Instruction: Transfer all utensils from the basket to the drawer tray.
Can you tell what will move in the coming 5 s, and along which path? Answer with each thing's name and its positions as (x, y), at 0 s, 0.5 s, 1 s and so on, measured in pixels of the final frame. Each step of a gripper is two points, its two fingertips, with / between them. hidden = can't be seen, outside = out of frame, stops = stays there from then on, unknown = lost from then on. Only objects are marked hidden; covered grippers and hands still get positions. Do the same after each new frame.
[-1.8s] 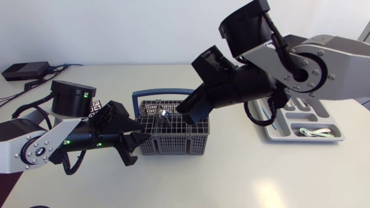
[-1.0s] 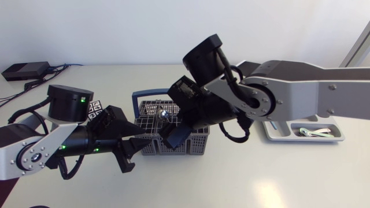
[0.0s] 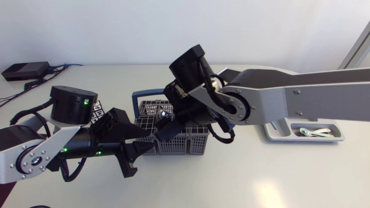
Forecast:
small metal spoon: (166, 120) (166, 120) (166, 119) (166, 118) (167, 117) (164, 118) (184, 99) (245, 98) (312, 115) (319, 130) (316, 132)
robot's left gripper: (151, 134)/(156, 146) (155, 139)/(161, 151) (156, 140)/(161, 152) (156, 140)/(162, 153) (158, 143)/(163, 156) (159, 143)/(164, 155) (158, 140)/(164, 152) (158, 125)/(165, 136) (157, 119)/(165, 129) stops
robot's right gripper: (161, 128)/(180, 114) (164, 126)/(174, 119) (165, 125)/(169, 121) (165, 122)/(166, 121) (163, 114)/(164, 113) (157, 113)/(157, 113) (173, 93)/(174, 93) (260, 78)/(260, 78) (311, 112)/(312, 112) (322, 125)/(323, 125) (299, 130)/(313, 124)

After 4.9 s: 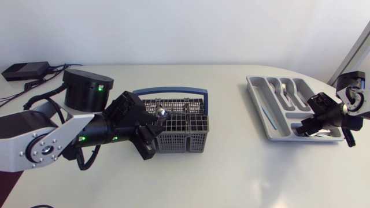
small metal spoon: (164, 117) (164, 117) (164, 117) (164, 117) (164, 116) hidden (164, 110) (158, 102) (162, 107) (180, 129) (187, 138)
robot's left gripper: (158, 119)/(166, 129) (157, 112)/(165, 122) (158, 107)/(168, 114) (159, 109)/(167, 113) (163, 115)/(169, 118) (169, 113)/(170, 113) (167, 106)/(167, 106) (155, 93)/(156, 93) (159, 98)/(159, 99) (184, 131)/(184, 131) (192, 140)/(192, 140)
robot's right gripper: (303, 130)/(312, 126) (296, 113)/(318, 104) (249, 121)/(268, 108) (233, 125)/(251, 113) (232, 126)/(250, 113) (232, 127)/(250, 115) (232, 126)/(250, 114) (231, 124)/(250, 110) (222, 136)/(237, 110) (197, 160)/(204, 126) (190, 156)/(192, 141)

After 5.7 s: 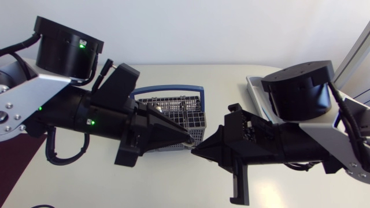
small metal spoon: (197, 150) (243, 139) (288, 127) (308, 126) (311, 130) (313, 132) stops
robot's left gripper: (187, 134)/(190, 140) (157, 88)/(168, 98) (148, 102)/(159, 113) (147, 102)/(157, 113) (146, 103)/(157, 114) (143, 105)/(154, 115) (146, 111)/(156, 120) (150, 108)/(159, 116) (158, 109)/(167, 116) (162, 106)/(166, 110) (155, 105)/(159, 108)
robot's right gripper: (191, 155)/(191, 154) (227, 149)/(227, 149) (282, 131)/(282, 131) (309, 123)/(309, 123) (313, 126)/(314, 124) (321, 140)/(327, 120) (319, 146)/(326, 122) (286, 127)/(296, 102) (273, 137)/(282, 111) (272, 140)/(281, 113) (259, 145)/(268, 117)

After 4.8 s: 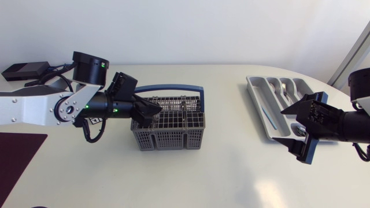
small metal spoon: hidden (156, 116) (156, 117) (156, 117) (156, 117) (156, 117) (156, 116) (155, 117) (153, 105) (191, 91) (247, 91)
robot's left gripper: (159, 107)/(163, 110) (151, 95)/(157, 99) (139, 108)/(145, 115) (140, 118)/(146, 127) (140, 120)/(145, 129) (142, 121)/(146, 130) (142, 121)/(147, 130) (142, 121)/(147, 130) (142, 122)/(147, 130) (142, 126)/(146, 135) (137, 124)/(142, 134)
robot's right gripper: (271, 141)/(280, 114) (229, 132)/(240, 105) (178, 115)/(195, 103) (153, 117)/(173, 109) (145, 112)/(163, 107) (149, 113)/(159, 111) (152, 112)/(153, 112) (152, 115)/(152, 115) (146, 99)/(146, 99) (175, 67)/(175, 67) (259, 73)/(259, 73)

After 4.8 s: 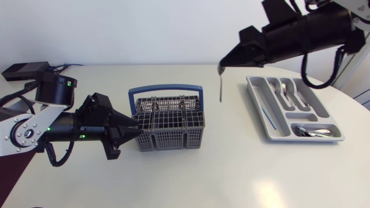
gray cutlery basket with blue handle: (167, 119) (167, 119) (167, 119) (167, 119) (167, 119) (167, 119) (167, 119) (174, 117) (178, 116) stops
small metal spoon: (221, 83) (286, 105) (324, 120) (320, 125) (316, 130) stops
robot's left gripper: (139, 124)/(144, 133) (136, 124)/(141, 134) (135, 124)/(140, 134) (128, 121)/(134, 131) (113, 116)/(119, 123) (117, 121)/(121, 125) (126, 121)/(128, 124) (141, 117)/(142, 119) (146, 116)/(148, 118) (146, 116)/(148, 118) (138, 114)/(140, 116)
robot's right gripper: (221, 65)/(221, 65) (299, 96)/(299, 96) (318, 116)/(318, 116) (315, 124)/(316, 124) (310, 127)/(326, 122) (263, 119)/(275, 111) (228, 119)/(229, 118) (213, 121)/(213, 120) (214, 121)/(214, 121) (215, 120)/(215, 120) (218, 120)/(218, 120)

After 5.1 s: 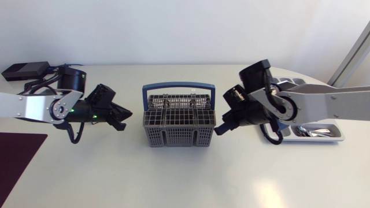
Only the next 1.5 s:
robot's left gripper: (132, 112)/(134, 114) (96, 99)/(110, 110) (61, 90)/(88, 106) (50, 109)/(82, 120)
robot's right gripper: (223, 121)/(223, 121) (249, 115)/(265, 107) (268, 119)/(297, 106) (283, 128)/(316, 114)

